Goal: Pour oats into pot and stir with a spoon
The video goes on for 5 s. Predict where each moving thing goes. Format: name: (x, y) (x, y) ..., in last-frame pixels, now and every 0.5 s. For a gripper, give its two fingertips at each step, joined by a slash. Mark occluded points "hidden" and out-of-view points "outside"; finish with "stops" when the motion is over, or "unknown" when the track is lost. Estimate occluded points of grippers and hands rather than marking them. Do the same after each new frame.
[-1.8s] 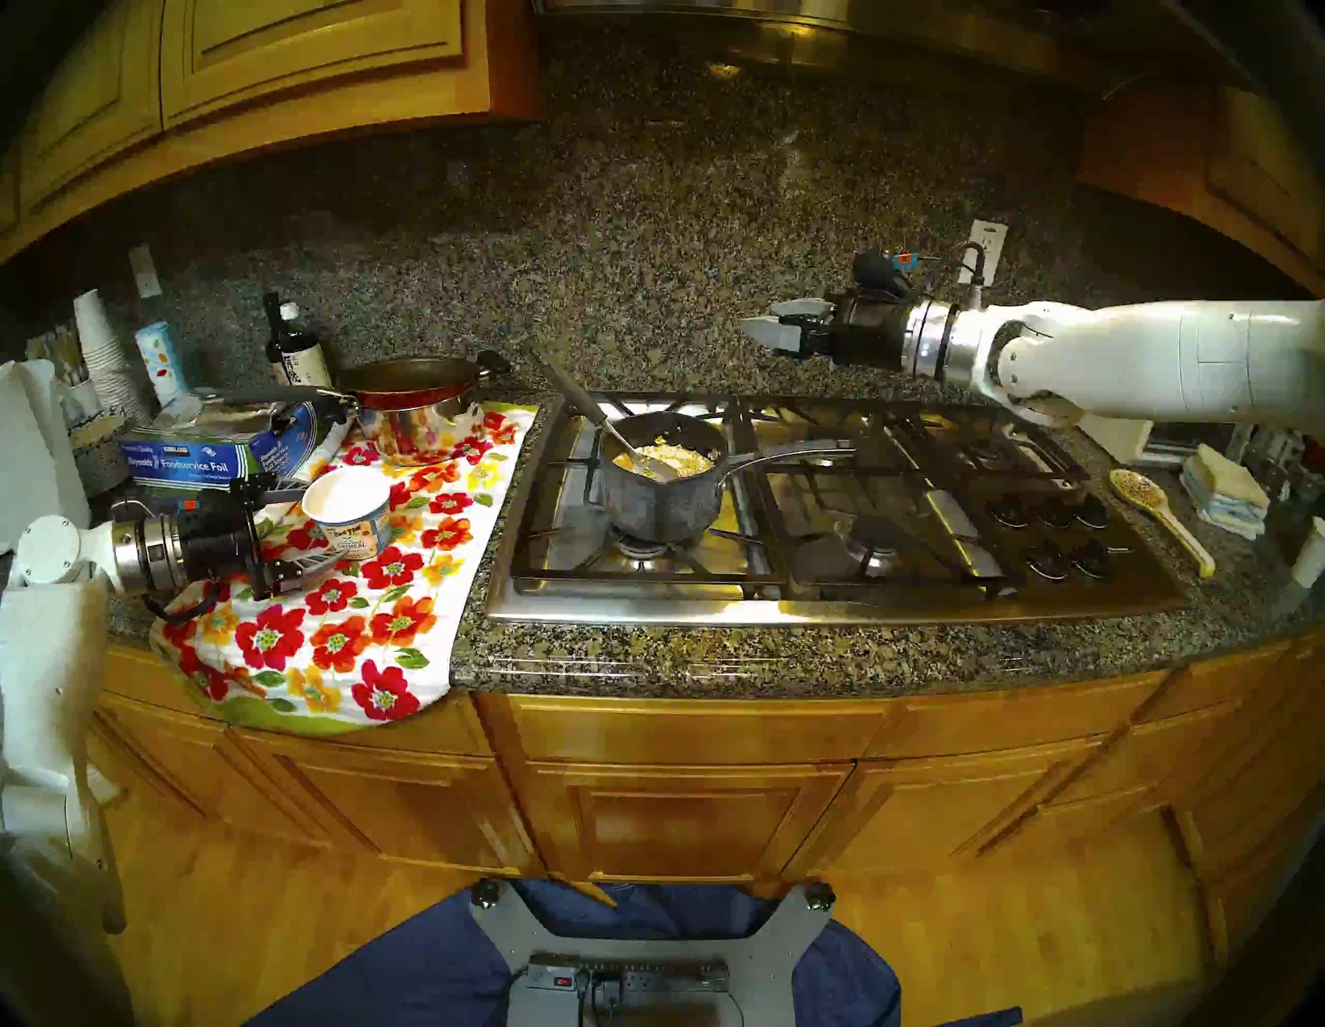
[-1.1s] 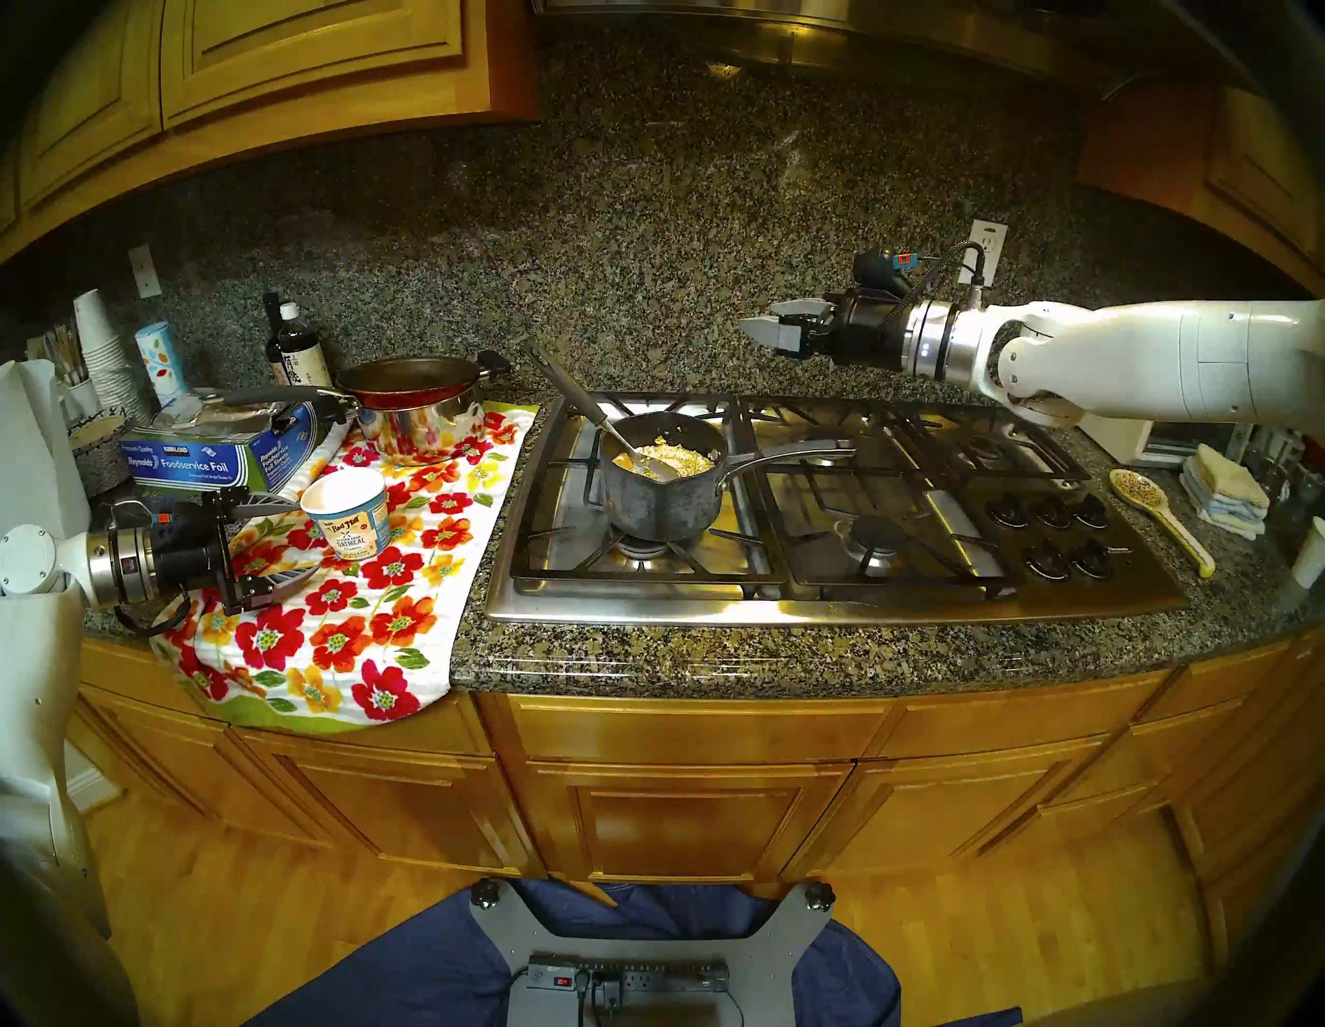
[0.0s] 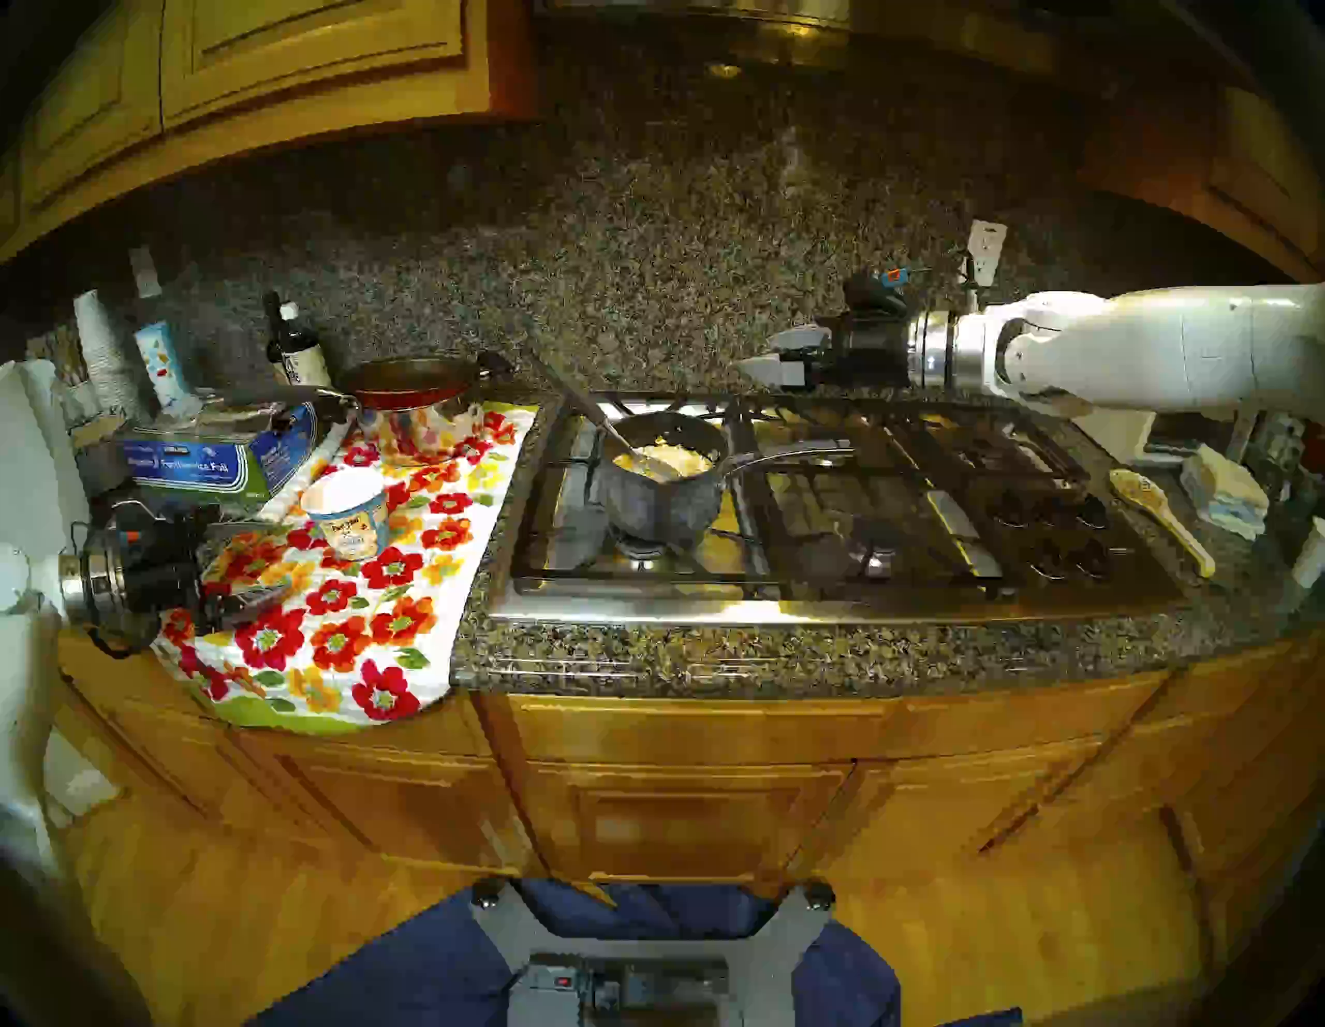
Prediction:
robot's right gripper: (801, 340)/(777, 362) (774, 337)/(753, 364) (742, 325)/(721, 353) (701, 323)/(682, 352) (692, 321)/(673, 350) (664, 347)/(644, 374) (624, 359)/(603, 386) (595, 357)/(573, 384) (587, 365)/(567, 391) (588, 372)/(569, 396) (581, 382)/(580, 384)

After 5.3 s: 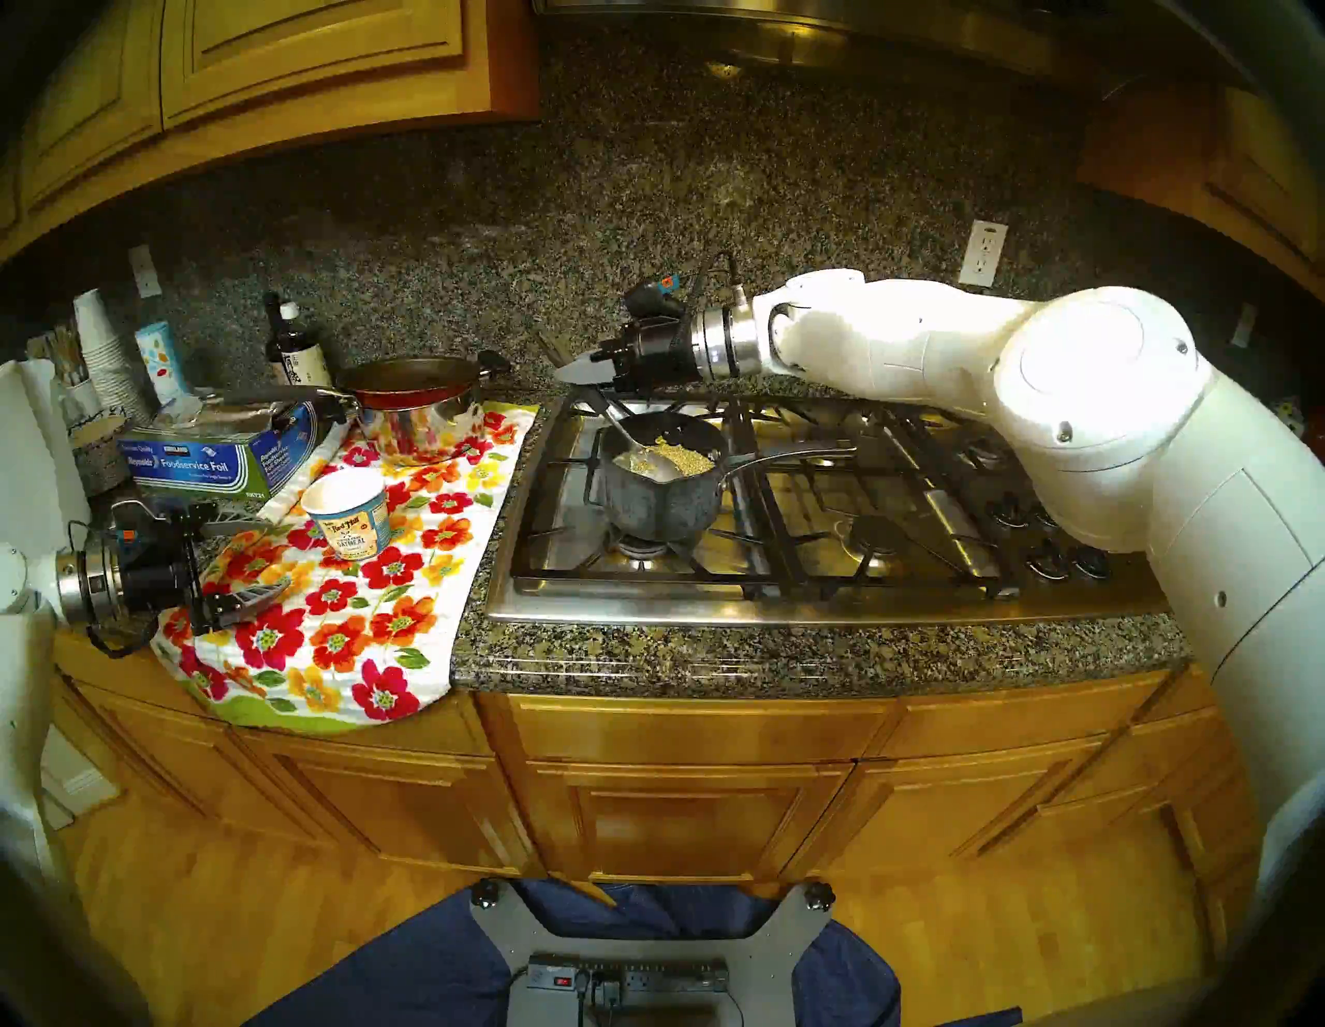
metal spoon with black handle: (611, 418) (623, 404) (627, 395) (636, 408) (624, 405) (610, 387) (616, 391) (627, 400) (624, 404) (595, 405) (598, 400)
robot's right gripper: (586, 372)/(585, 373) (608, 344)/(606, 346) (610, 330)/(609, 333) (622, 356)/(621, 360) (616, 362)/(615, 365) (592, 326)/(591, 328) (593, 335)/(592, 336) (624, 349)/(623, 351) (619, 362)/(619, 364) (559, 359)/(558, 361) (572, 344)/(571, 346)

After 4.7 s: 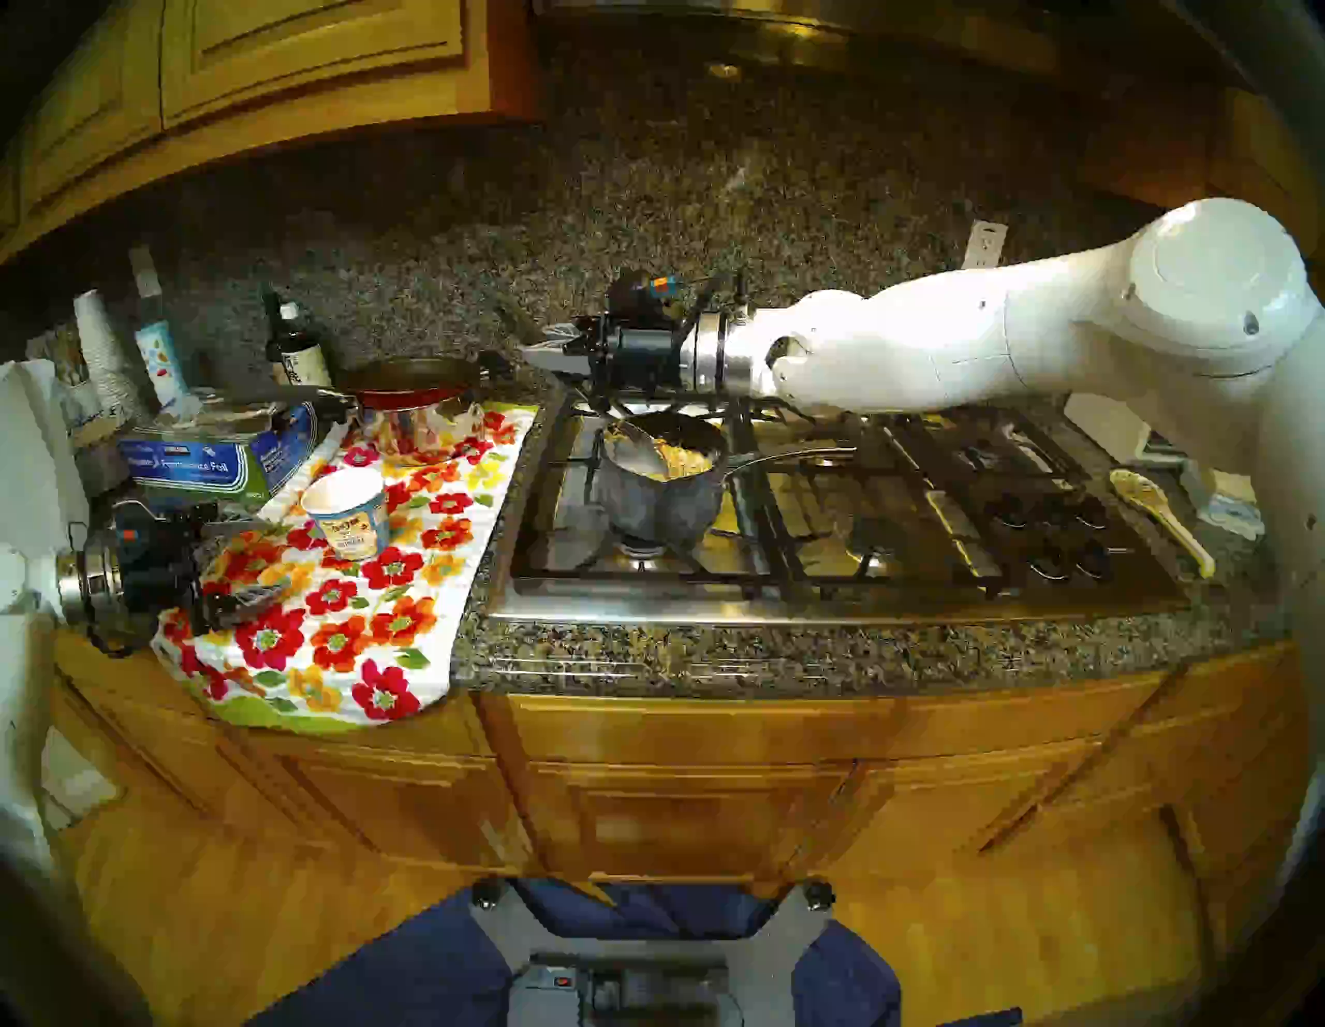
metal spoon with black handle: (586, 402) (607, 400) (621, 404) (626, 402) (618, 391) (617, 389) (620, 388) (624, 386) (629, 398) (623, 402) (600, 395)
robot's right gripper: (557, 348)/(556, 349) (584, 353)/(584, 354) (621, 364)/(620, 366) (617, 369)/(617, 370) (600, 340)/(600, 341) (597, 335)/(596, 336) (603, 335)/(603, 337) (608, 328)/(608, 329) (615, 346)/(615, 348) (620, 364)/(620, 365) (574, 347)/(574, 348)

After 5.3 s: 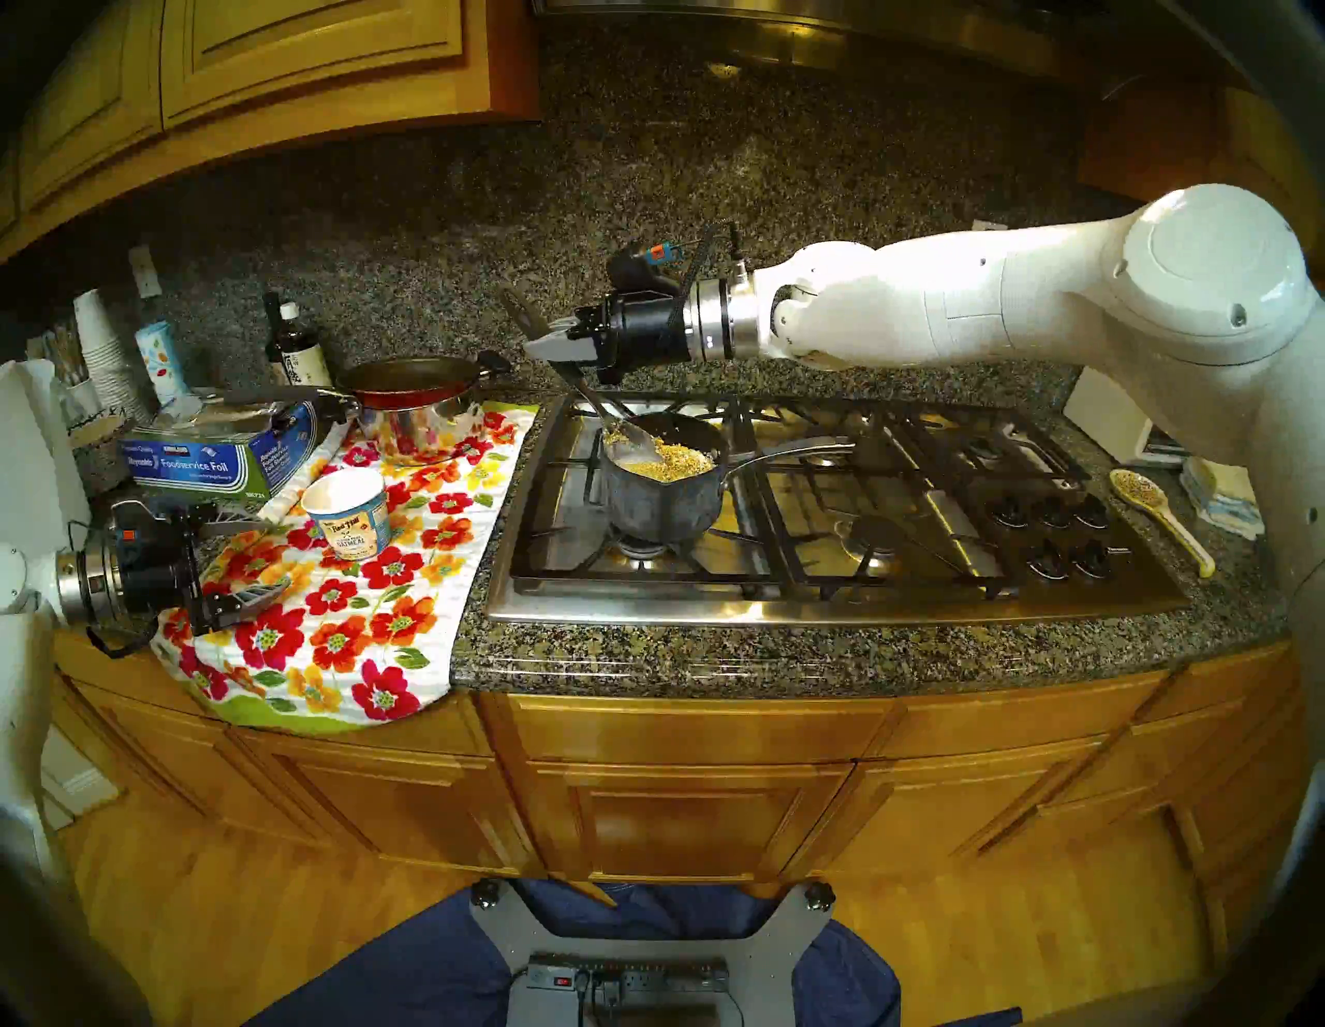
metal spoon with black handle: (584, 387) (603, 398) (629, 403) (637, 405) (610, 409) (599, 393) (622, 398) (642, 404) (623, 398) (604, 391) (620, 398)
robot's right gripper: (562, 340)/(561, 342) (586, 355)/(585, 357) (618, 361)/(618, 363) (634, 363)/(634, 364) (597, 380)/(597, 382) (577, 345)/(577, 346) (608, 368)/(607, 370) (644, 370)/(643, 372) (621, 386)/(621, 388) (590, 357)/(589, 358) (598, 365)/(598, 367)

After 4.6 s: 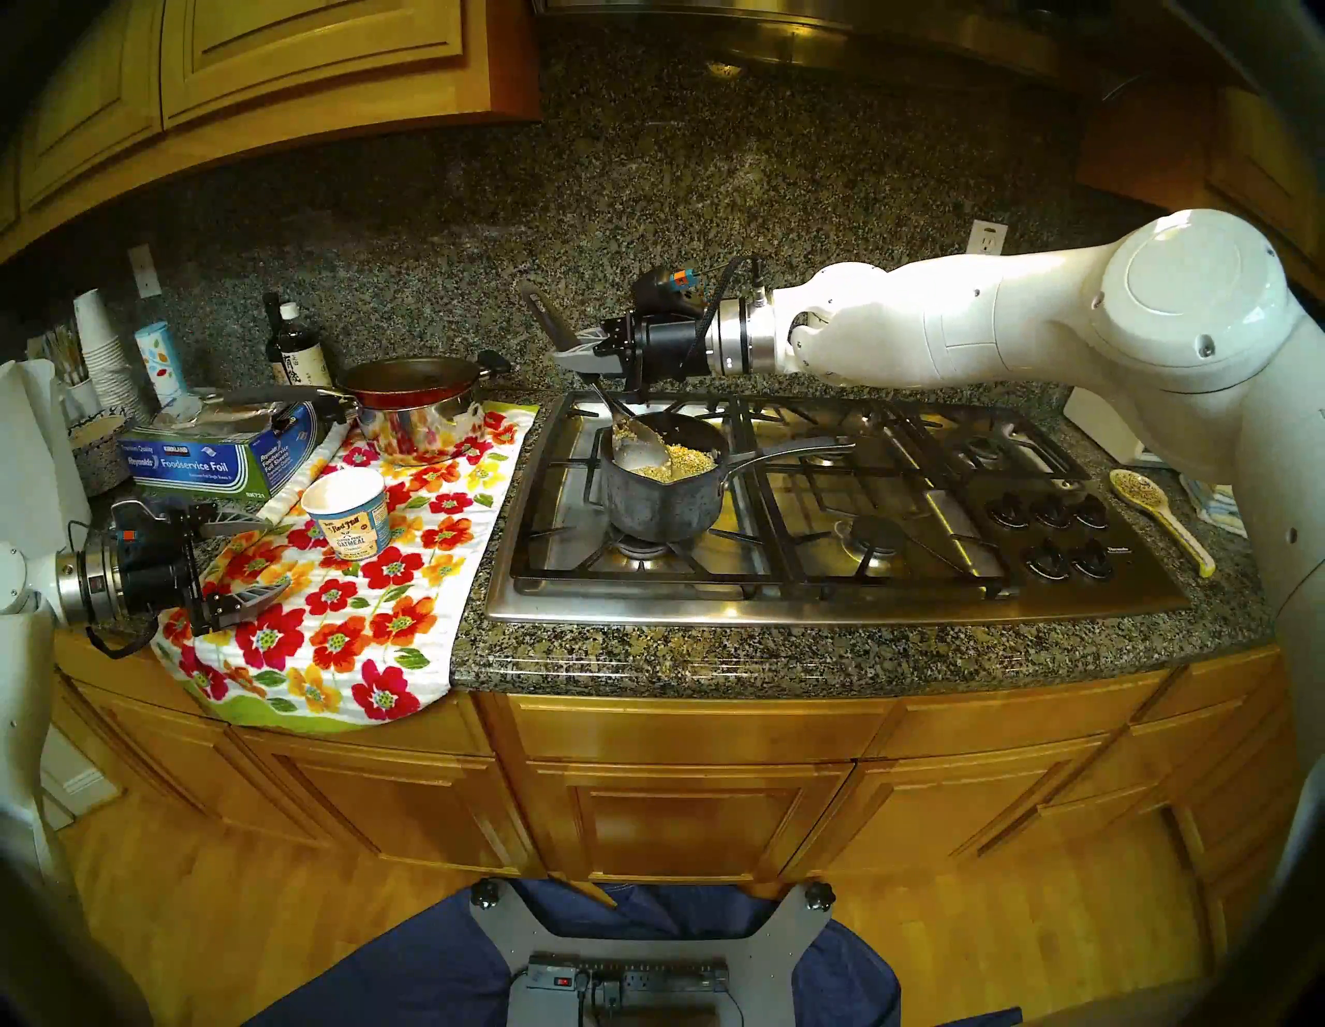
metal spoon with black handle: (600, 389) (625, 400) (639, 408) (629, 408) (609, 399) (614, 401) (630, 409) (624, 408) (627, 387) stops
robot's right gripper: (588, 352)/(587, 353) (606, 372)/(606, 373) (645, 378)/(645, 379) (614, 394)/(614, 396) (576, 363)/(576, 364) (605, 366)/(605, 368) (626, 385)/(626, 386) (616, 378)/(616, 379) (617, 350)/(617, 352) (624, 344)/(624, 345) (622, 340)/(622, 342)

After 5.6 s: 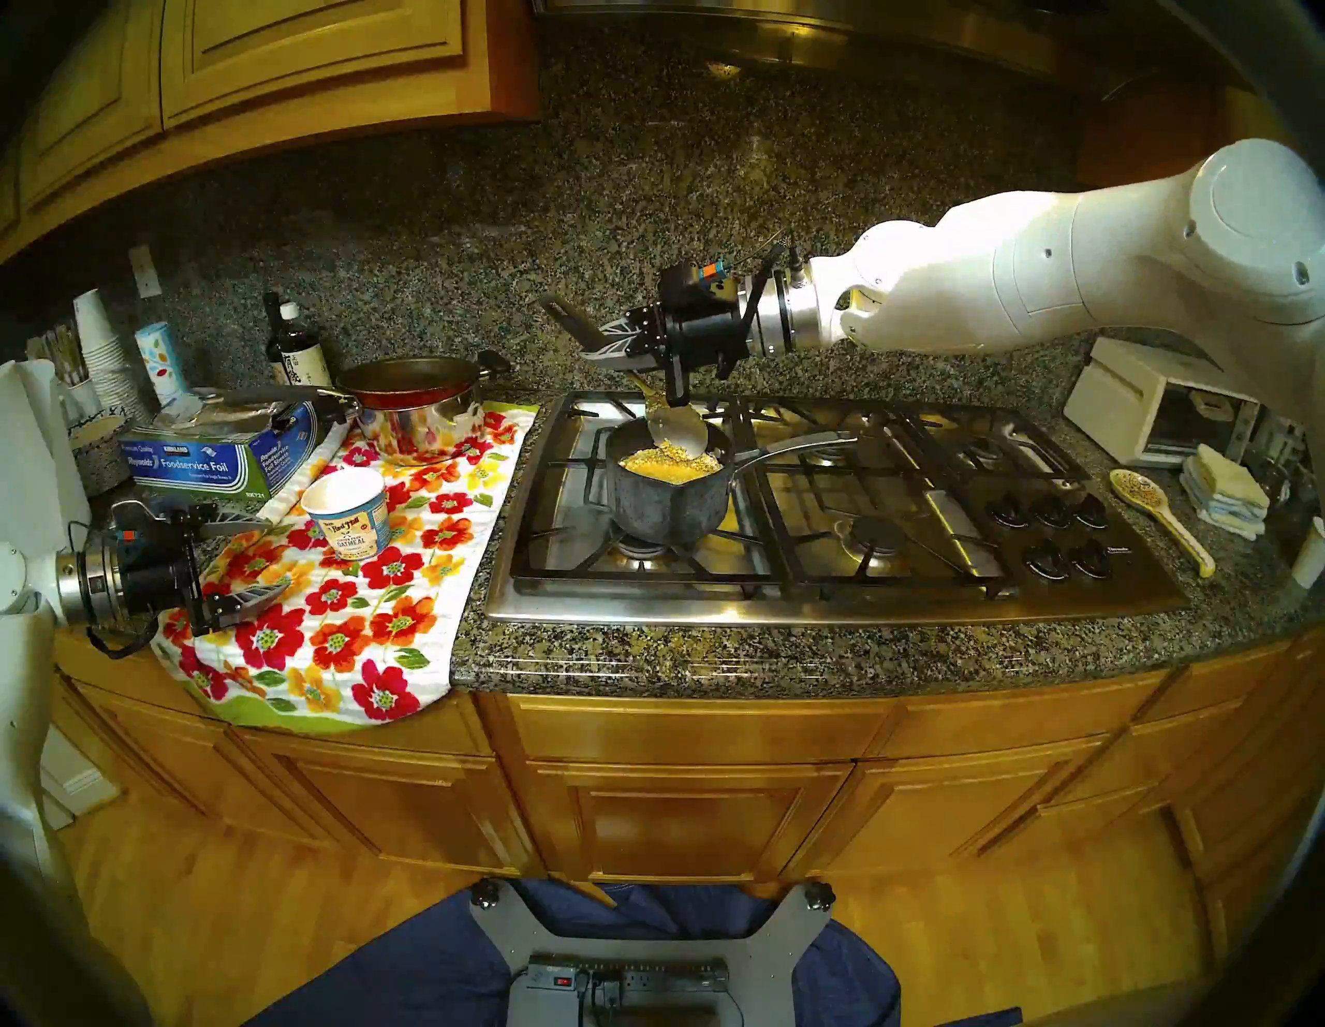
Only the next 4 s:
metal spoon with black handle: (629, 383) (631, 375) (617, 391) (615, 389) (613, 391) (613, 391) (618, 408) (622, 425) (631, 440)
robot's right gripper: (617, 346)/(617, 347) (617, 337)/(617, 339) (600, 359)/(600, 361) (597, 361)/(597, 363) (599, 369)/(599, 371) (599, 372)/(599, 374) (604, 380)/(605, 382) (611, 400)/(611, 402) (615, 435)/(615, 437)

